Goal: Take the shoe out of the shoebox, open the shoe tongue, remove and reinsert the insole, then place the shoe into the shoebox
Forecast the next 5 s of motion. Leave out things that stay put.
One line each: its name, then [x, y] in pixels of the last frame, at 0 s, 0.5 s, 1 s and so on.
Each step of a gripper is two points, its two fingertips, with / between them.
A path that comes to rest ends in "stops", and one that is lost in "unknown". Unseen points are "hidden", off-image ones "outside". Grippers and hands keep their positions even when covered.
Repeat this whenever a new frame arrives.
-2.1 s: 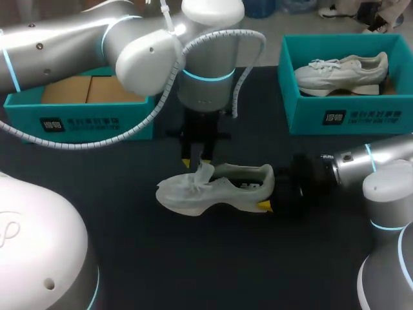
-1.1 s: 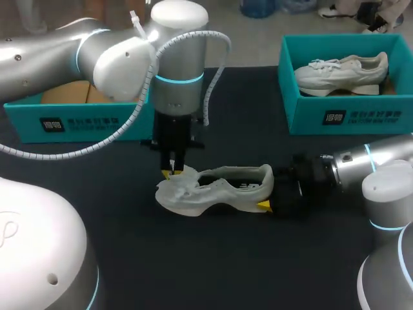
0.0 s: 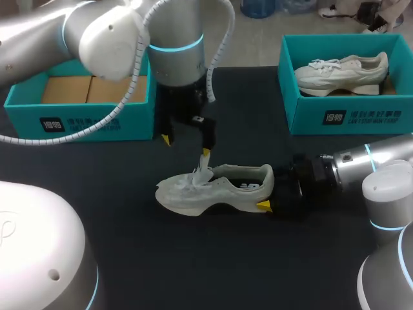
left gripper: [170, 145]/[205, 157] [174, 137]/[202, 162] [180, 139]/[204, 168] [193, 144]/[203, 171] [207, 151]/[212, 176] [222, 159]/[224, 182] [237, 166]/[236, 187] [237, 178]/[236, 195] [236, 182]/[235, 198] [235, 185]/[234, 199] [232, 189]/[230, 202]

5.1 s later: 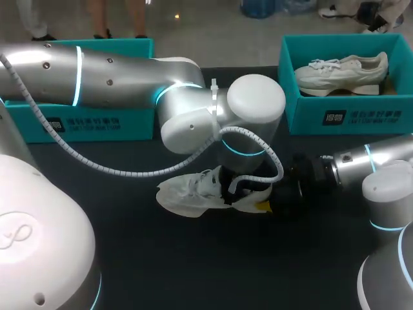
blue and black insole: [219, 192] [219, 192] [219, 190] [220, 184] [221, 180] [223, 182] [227, 182] [229, 181] [230, 181] [232, 180] [238, 173]
left gripper: [231, 190]/[230, 202] [229, 192]/[228, 198] [228, 190]/[228, 194] [225, 179]/[224, 183] [223, 172]/[223, 176] [230, 176]/[230, 180] [240, 177]/[240, 181] [243, 176]/[243, 180] [244, 177]/[244, 181] [247, 176]/[247, 180] [254, 163]/[255, 167]

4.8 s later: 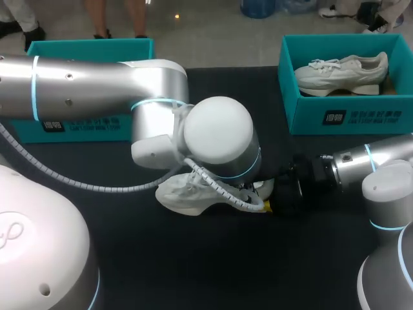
blue and black insole: [234, 179] [245, 165] [245, 140] [244, 114] [238, 84] [225, 58] [210, 40] [207, 35] stops
left gripper: [249, 174]/[249, 178] [263, 148]/[263, 152] [258, 118]/[259, 122] [252, 89]/[254, 93] [244, 57]/[244, 61] [227, 25]/[227, 29] [207, 3]/[206, 8] [203, 0]/[202, 4] stops
right gripper: [256, 204]/[256, 177] [257, 204]/[256, 177] [257, 204]/[257, 177] [257, 204]/[257, 177] [257, 204]/[256, 177] [256, 204]/[256, 177] [256, 204]/[256, 177] [256, 204]/[256, 177] [259, 204]/[259, 173] [271, 195]/[270, 163] [277, 186]/[277, 154]

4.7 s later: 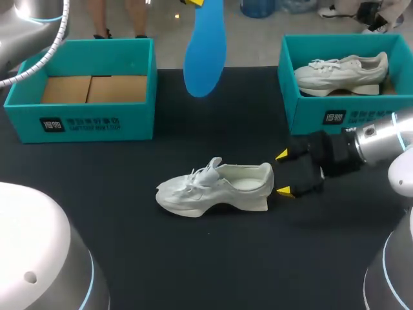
right gripper: [276, 191]/[276, 159] [278, 182]/[277, 151] [279, 174]/[279, 143] [282, 175]/[281, 144] [283, 174]/[281, 143] [283, 175]/[282, 145] [275, 172]/[275, 142] [256, 170]/[256, 140] [246, 176]/[244, 147] [245, 183]/[244, 155] [245, 186]/[246, 164]

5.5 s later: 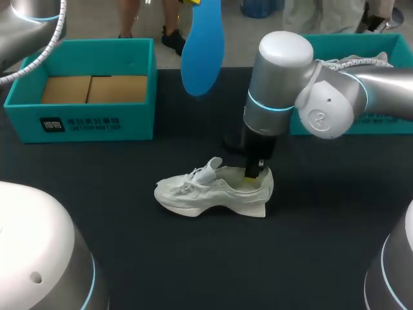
white sneaker: [215, 191] [219, 182] [227, 167] [230, 161] [232, 158] [233, 148] [231, 146] [226, 151] [232, 147] [243, 142] [252, 141]
right gripper: [249, 181]/[250, 176] [253, 169]/[254, 164] [261, 150]/[262, 145] [263, 143]/[264, 138] [265, 144]/[267, 139] [267, 144]/[270, 139] [264, 145]/[269, 141] [262, 147]/[265, 143] [266, 149]/[271, 145] [272, 155]/[278, 154] [274, 164]/[279, 163]

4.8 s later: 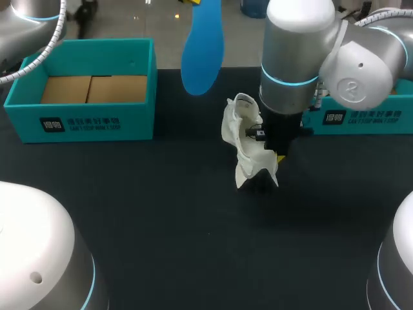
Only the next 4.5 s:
white sneaker: [250, 140] [253, 143] [251, 151] [244, 172] [241, 180] stops
right gripper: [272, 163]/[278, 162] [274, 166]/[280, 165] [269, 177]/[275, 176] [260, 198]/[266, 198] [250, 203]/[263, 205] [246, 186]/[269, 193] [247, 163]/[276, 173] [248, 140]/[284, 154] [244, 119]/[274, 144] [243, 108]/[264, 141]

